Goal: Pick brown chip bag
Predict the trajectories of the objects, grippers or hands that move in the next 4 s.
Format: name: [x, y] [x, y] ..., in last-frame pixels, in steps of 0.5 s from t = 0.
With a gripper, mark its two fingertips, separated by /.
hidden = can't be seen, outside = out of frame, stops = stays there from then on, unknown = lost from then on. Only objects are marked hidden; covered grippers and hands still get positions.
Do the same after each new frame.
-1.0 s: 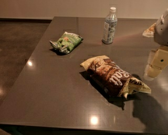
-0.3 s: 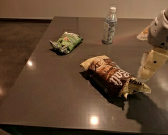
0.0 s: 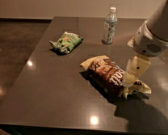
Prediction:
brown chip bag: [114, 77] [114, 77] [114, 77] [114, 77] [114, 76] [116, 73] [117, 67] [119, 59] [118, 53]
robot gripper: [126, 85]/[128, 44] [114, 90]/[121, 52] [109, 91]/[117, 57] [108, 91]/[114, 61] [109, 85]/[114, 67] [111, 78]/[114, 66] [115, 69]/[117, 59] [118, 59]/[120, 49] [120, 54]/[122, 43]

